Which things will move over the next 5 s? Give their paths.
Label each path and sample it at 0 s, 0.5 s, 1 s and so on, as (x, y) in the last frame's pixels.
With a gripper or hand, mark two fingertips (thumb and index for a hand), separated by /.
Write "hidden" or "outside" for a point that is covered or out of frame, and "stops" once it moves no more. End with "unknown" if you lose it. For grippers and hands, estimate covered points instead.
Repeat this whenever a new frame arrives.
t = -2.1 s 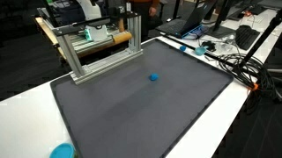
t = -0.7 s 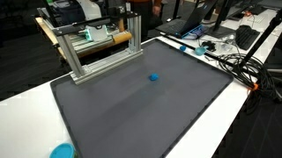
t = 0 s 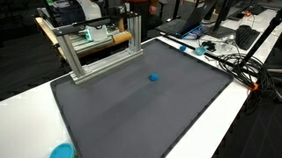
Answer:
gripper: outside (111, 6)/(127, 4) (110, 8)/(125, 6) (111, 8)/(127, 7) (113, 11)/(127, 9) (115, 13)/(126, 11) (115, 13)/(125, 12) (115, 13)/(125, 12) stops

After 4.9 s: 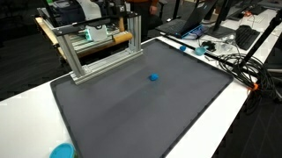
wooden roller with handle: (122, 32) (121, 32) (122, 32) (123, 32) (122, 32) (121, 31) (121, 31) (126, 29) (139, 27) (147, 37) (149, 41)
human hand: (150, 11)/(152, 14) (150, 11)/(152, 14) (150, 11)/(152, 14) (150, 11)/(152, 14) (150, 11)/(152, 14) (150, 11)/(152, 14) (150, 11)/(152, 14) (151, 11)/(153, 14) (156, 13)/(158, 16) (158, 16)/(159, 19) (157, 15)/(158, 18)
gripper: (115, 12)/(123, 11) (115, 11)/(123, 10) (114, 11)/(124, 10) (115, 12)/(125, 11) (116, 12)/(125, 11) (114, 10)/(123, 10) (114, 10)/(122, 10) (118, 6)/(126, 5) outside (143, 14)/(151, 13) (145, 16)/(152, 15)

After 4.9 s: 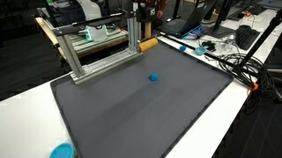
wooden roller with handle: (148, 37) (152, 53) (152, 57) (153, 62) (156, 65) (155, 67) (154, 68) (153, 70) stops
gripper: (144, 14)/(151, 12) (149, 31)/(156, 29) (150, 39)/(156, 36) (152, 44)/(157, 41) (153, 46)/(159, 44) (152, 49)/(158, 46) (152, 51)/(158, 48) (151, 53)/(157, 50) (148, 53)/(154, 50) (150, 53)/(156, 51) (152, 54)/(158, 51)

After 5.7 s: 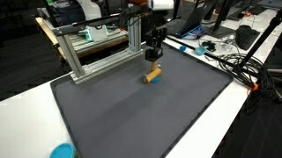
wooden roller with handle: (153, 70) (158, 74) (163, 72) (166, 64) (156, 52) (153, 51) (156, 47) (156, 43) (157, 49) (156, 56) (154, 61)
gripper: (153, 54)/(158, 51) (158, 56)/(163, 53) (162, 57)/(167, 54) (164, 45)/(168, 42) (158, 33)/(159, 29) (158, 33)/(158, 29) (163, 29)/(159, 25) (163, 23)/(157, 19) (167, 29)/(159, 26) (162, 39)/(153, 36) (161, 42)/(153, 39)

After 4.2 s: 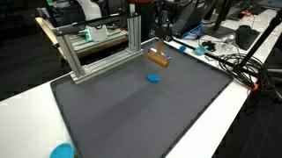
wooden roller with handle: (159, 54) (154, 58) (154, 62) (155, 68) (152, 71) (149, 73) (147, 75) (149, 71) (151, 67) (153, 66) (155, 67)
gripper: (167, 32)/(159, 30) (161, 41)/(153, 37) (161, 45)/(153, 42) (161, 51)/(153, 48) (161, 52)/(153, 50) (159, 54)/(152, 51) (153, 60)/(146, 56) (157, 56)/(150, 53) (160, 47)/(152, 45) (160, 51)/(152, 48) (162, 51)/(155, 48)

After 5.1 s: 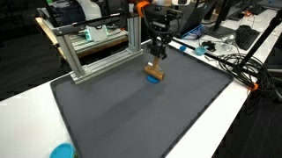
gripper: (162, 51)/(154, 48) (162, 53)/(155, 50) (161, 55)/(153, 52) (160, 55)/(153, 52) (161, 55)/(154, 51) (161, 55)/(154, 52) (161, 55)/(154, 52) (161, 55)/(154, 52) stops

